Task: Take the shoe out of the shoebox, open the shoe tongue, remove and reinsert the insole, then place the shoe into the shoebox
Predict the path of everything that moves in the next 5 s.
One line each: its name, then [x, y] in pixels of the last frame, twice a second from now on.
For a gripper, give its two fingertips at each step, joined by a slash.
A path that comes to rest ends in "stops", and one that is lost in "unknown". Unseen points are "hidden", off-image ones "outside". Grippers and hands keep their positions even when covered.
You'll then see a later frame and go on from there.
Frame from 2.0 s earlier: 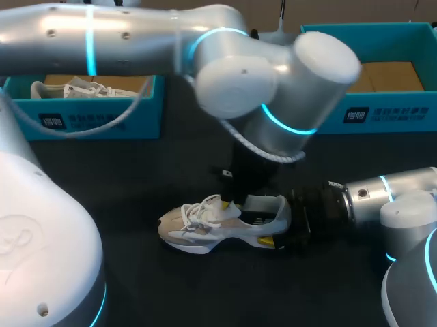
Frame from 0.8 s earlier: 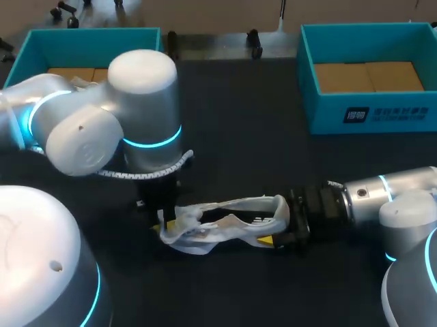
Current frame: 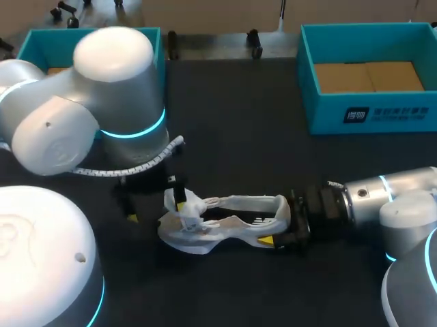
robot's left gripper: [139, 217]/[176, 207] [149, 195]/[185, 190] [167, 171]/[171, 171] [187, 167]/[188, 167] [213, 164]/[213, 165] [224, 167]/[225, 168] [243, 181]/[243, 182] [247, 185]/[247, 186] [254, 197]/[254, 198] [252, 201]/[252, 201] [248, 214]/[248, 215]

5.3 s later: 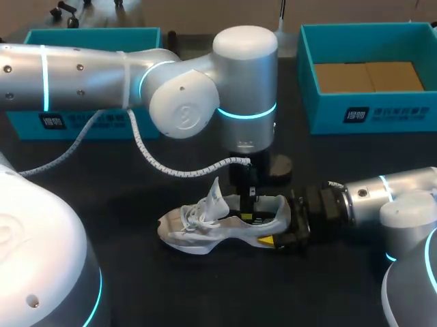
robot's left gripper: [246, 217]/[246, 218] [246, 219]/[246, 219] [236, 229]/[236, 229] [235, 227]/[235, 233] [239, 220]/[240, 231] [240, 215]/[240, 218] [240, 210]/[241, 213] [237, 205]/[237, 207] [234, 201]/[235, 203] [242, 193]/[247, 212] [245, 196]/[250, 213]

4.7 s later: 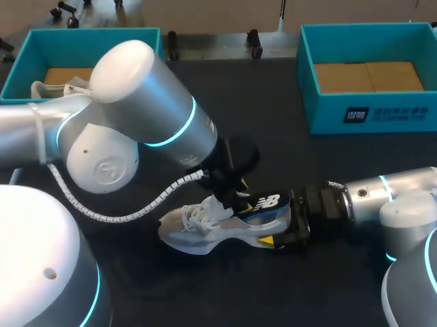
robot's left gripper: [244, 191]/[248, 209] [247, 200]/[252, 217] [256, 204]/[261, 220] [258, 203]/[262, 213] [259, 208]/[260, 209] [260, 203]/[260, 204] [255, 202]/[261, 220] [258, 206]/[265, 224] [258, 204]/[265, 221] [259, 203]/[266, 220] [259, 200]/[266, 217]

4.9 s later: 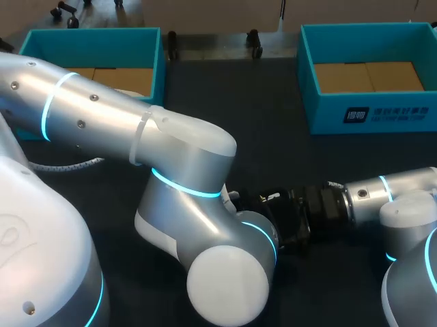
blue and black insole: [233, 213] [233, 213] [234, 213] [236, 210] [242, 210] [244, 210] [244, 210] [244, 210] [244, 209] [250, 207] [263, 202]
robot's left gripper: [259, 201]/[266, 218] [260, 200]/[267, 216] [258, 197]/[265, 213] [262, 199]/[263, 202] [271, 196]/[273, 199] [265, 198]/[271, 212] [258, 198]/[264, 213] [255, 195]/[262, 212] [259, 200]/[260, 203] [265, 200]/[266, 202] [277, 197]/[278, 199]

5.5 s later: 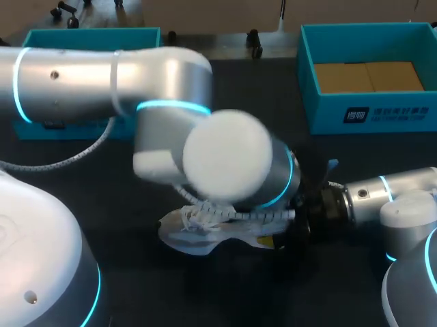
blue and black insole: [276, 198] [292, 177] [302, 135] [291, 105] [289, 78] [288, 58] [277, 60] [238, 62] [209, 67] [197, 69] [189, 72]
robot's left gripper: [292, 189]/[293, 191] [312, 173]/[313, 176] [331, 124]/[333, 126] [314, 102]/[316, 104] [332, 66]/[334, 67] [311, 49]/[312, 51] [306, 51]/[306, 53] [260, 41]/[260, 42] [232, 51]/[231, 53] [224, 49]/[224, 50] [209, 52]/[208, 54]

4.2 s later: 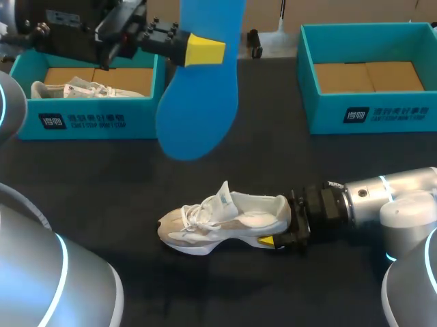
blue and black insole: [201, 67] [194, 70] [188, 74] stops
robot's left gripper: [224, 50]/[224, 52] [219, 45]/[218, 47] [207, 56]/[206, 58] stops
robot's right gripper: [257, 239]/[253, 210] [257, 239]/[253, 210] [257, 239]/[253, 210] [259, 242]/[254, 209] [270, 240]/[265, 206] [274, 227]/[270, 195] [270, 226]/[269, 196] [267, 227]/[269, 197] [270, 231]/[273, 198] [264, 222]/[266, 189] [261, 211]/[262, 179]

